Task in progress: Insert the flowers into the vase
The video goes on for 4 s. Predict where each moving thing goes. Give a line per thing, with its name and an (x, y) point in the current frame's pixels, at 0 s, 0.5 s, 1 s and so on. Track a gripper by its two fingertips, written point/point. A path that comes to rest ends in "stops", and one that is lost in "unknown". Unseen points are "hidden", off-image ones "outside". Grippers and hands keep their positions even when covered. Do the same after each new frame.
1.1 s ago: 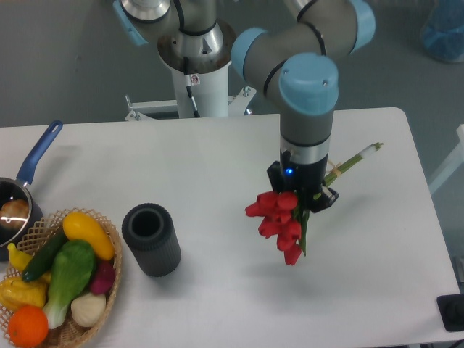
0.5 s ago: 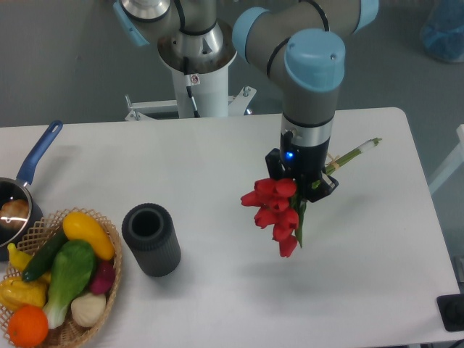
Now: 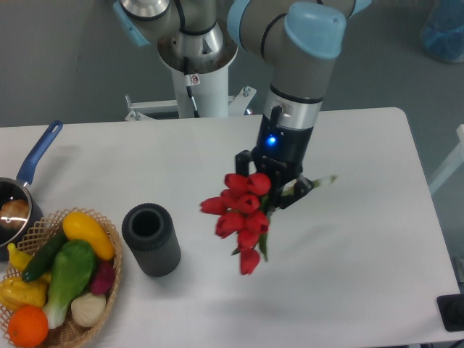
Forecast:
red tulip bouquet: (250, 212) (197, 206) (175, 187) (162, 164) (146, 163) (136, 176) (130, 199) (128, 222) (133, 226)
gripper: (263, 215)/(263, 215) (197, 223)/(196, 222) (176, 197)/(169, 189) (155, 178)/(149, 169) (137, 189)/(131, 180) (129, 198)/(124, 190) (123, 217)/(117, 209) (136, 238)/(123, 220) (155, 249)/(127, 209)

